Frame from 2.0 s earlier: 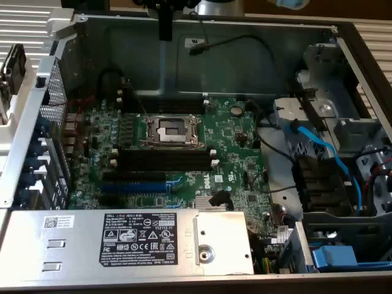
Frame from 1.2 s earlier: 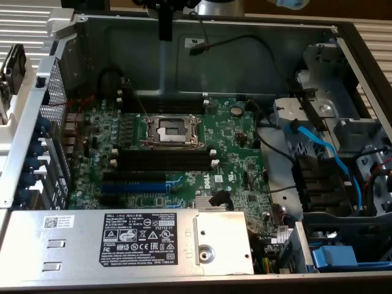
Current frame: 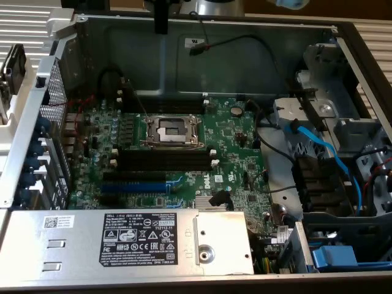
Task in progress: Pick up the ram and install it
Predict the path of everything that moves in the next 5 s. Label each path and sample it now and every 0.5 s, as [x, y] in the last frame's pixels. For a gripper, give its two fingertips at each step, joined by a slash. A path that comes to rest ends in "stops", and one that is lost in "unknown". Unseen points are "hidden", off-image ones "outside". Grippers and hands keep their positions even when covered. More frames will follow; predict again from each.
gripper: [160, 29]/[160, 29] [146, 27]/[146, 27] [127, 24]/[127, 24] [107, 22]/[107, 22] [87, 20]/[87, 20] [66, 19]/[66, 19] [45, 18]/[45, 18] [23, 17]/[23, 17] [1, 16]/[1, 16] outside outside

